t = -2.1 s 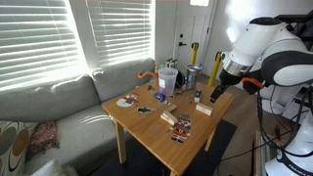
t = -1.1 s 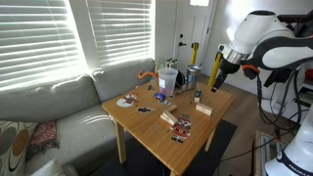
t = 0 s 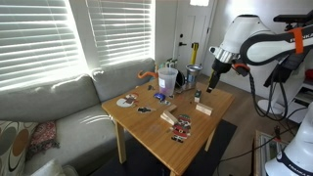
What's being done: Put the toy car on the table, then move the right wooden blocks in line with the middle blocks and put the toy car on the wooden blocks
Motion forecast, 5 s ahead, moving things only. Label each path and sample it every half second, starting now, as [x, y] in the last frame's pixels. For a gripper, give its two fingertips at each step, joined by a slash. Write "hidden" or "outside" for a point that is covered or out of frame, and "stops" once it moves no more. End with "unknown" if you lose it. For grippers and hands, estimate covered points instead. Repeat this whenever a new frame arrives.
dark green toy car: [198, 93] [198, 93] [198, 93] [198, 93] [198, 93] [198, 93] [198, 93] [201, 91] [210, 92] [209, 95] [209, 95]
gripper: [211, 83]/[208, 91] [211, 84]/[208, 92] [208, 86]/[206, 94] [204, 87]/[202, 94] [202, 89]/[199, 96] [200, 90]/[197, 96] [199, 90]/[197, 96] [202, 87]/[200, 93] [211, 88]/[209, 95] [211, 91]/[209, 97] [212, 85]/[208, 92]

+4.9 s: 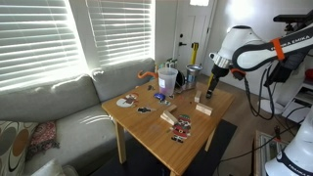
stack of wooden blocks: [198, 96] [198, 96] [198, 96] [198, 96] [198, 97] [198, 97] [198, 98] [198, 98] [200, 99] [203, 102] [204, 102]
gripper: [212, 85]/[209, 93] [212, 85]/[204, 90] [209, 90]/[197, 92] [206, 92]/[193, 94] [201, 96]/[193, 97] [199, 97]/[194, 97] [201, 96]/[191, 97] [199, 99]/[195, 100] [202, 99]/[198, 100] [206, 102]/[203, 104] [208, 101]/[204, 104]

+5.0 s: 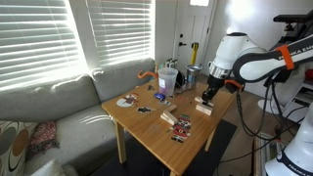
gripper: [208, 101]/[204, 104] [207, 96]/[201, 101] [205, 98]/[203, 100] [204, 96]/[201, 97] [202, 95]/[199, 97] [200, 96]/[198, 98] [200, 96]/[197, 98] [201, 97]/[196, 100] [200, 99]/[198, 101] [203, 101]/[200, 103] [205, 102]/[203, 104]

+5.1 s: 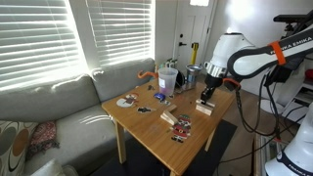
gripper: [205, 103]/[203, 105] [206, 100]/[201, 104] [204, 100]/[201, 102] [203, 97]/[201, 99] [202, 98]/[200, 99] [200, 98]/[198, 99] [199, 97]/[197, 99] [199, 98]/[196, 99] [199, 97]/[195, 100] [198, 99]/[195, 101] [198, 100]/[195, 101]

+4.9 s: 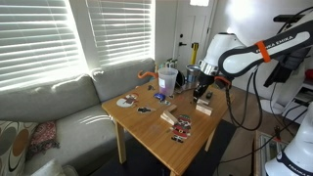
stack of wooden blocks: [202, 101] [203, 102] [205, 103] [206, 104] [206, 105] [207, 105] [207, 105] stops
gripper: [198, 100]/[195, 101] [199, 101]/[196, 102] [201, 102]/[199, 104] [202, 103]/[200, 104] [203, 103]/[200, 105] [204, 103]/[201, 106] [206, 102]/[202, 105] [208, 100]/[202, 103] [210, 94]/[202, 99] [218, 88]/[207, 90] [221, 92]/[208, 92]

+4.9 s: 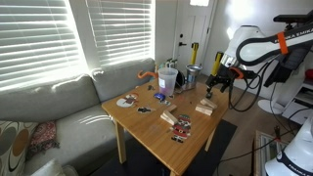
dark green toy car: [209, 95] [209, 95] [209, 95] [209, 95] [210, 94] [213, 94] [216, 93] [214, 99] [213, 101] [211, 102] [209, 103]
gripper: [221, 92]/[209, 92] [217, 95]/[207, 94] [215, 94]/[206, 93] [216, 93]/[204, 92] [212, 94]/[207, 94] [218, 94]/[214, 94] [219, 94]/[215, 94] [218, 99]/[213, 98] [215, 102]/[210, 100] [214, 103]/[209, 101] [212, 103]/[207, 101]

